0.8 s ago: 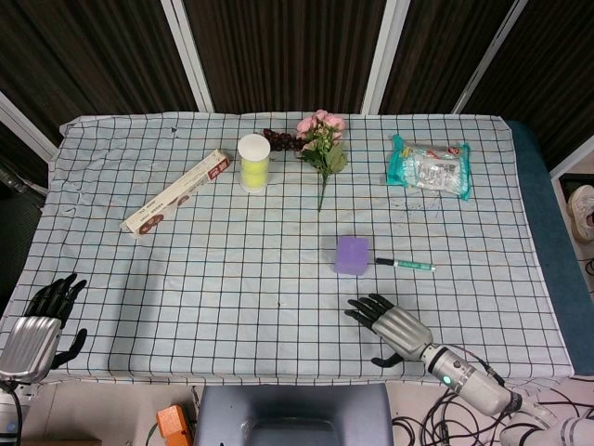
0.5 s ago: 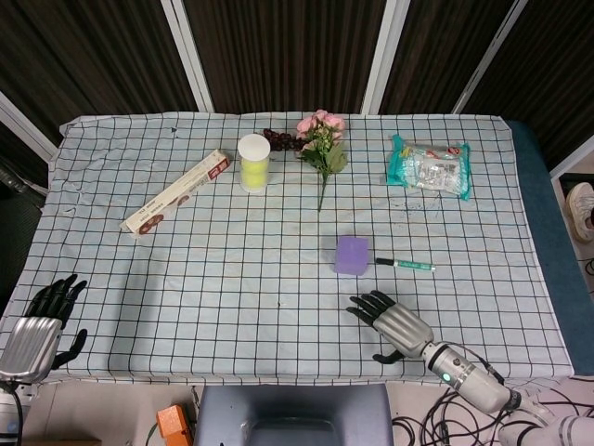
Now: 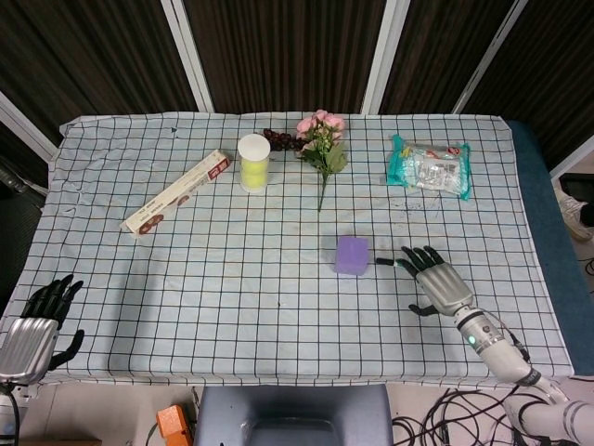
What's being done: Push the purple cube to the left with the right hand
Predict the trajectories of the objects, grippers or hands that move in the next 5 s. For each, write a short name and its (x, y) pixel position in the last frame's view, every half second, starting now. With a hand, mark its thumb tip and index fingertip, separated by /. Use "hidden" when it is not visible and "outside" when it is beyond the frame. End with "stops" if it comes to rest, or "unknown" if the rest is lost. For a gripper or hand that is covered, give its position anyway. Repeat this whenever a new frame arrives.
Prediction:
purple cube: (352, 256) (352, 256) (352, 256) (352, 256) (352, 256) (352, 256) (352, 256) (339, 254) (316, 250) (283, 246) (266, 243)
green marker with black cap: (406, 264) (406, 264) (405, 265) (404, 267) (405, 268) (407, 268) (408, 269) (390, 265) (358, 260) (325, 256) (322, 262)
right robot hand: (409, 307)/(396, 260) (407, 287)/(404, 258) (406, 275)/(409, 260) (407, 273)/(410, 263) (406, 273)/(411, 265) (407, 274)/(412, 266) (409, 274)/(413, 265) (391, 271)/(394, 261) (360, 265)/(361, 256) (326, 262)/(327, 253) (323, 268)/(323, 258)

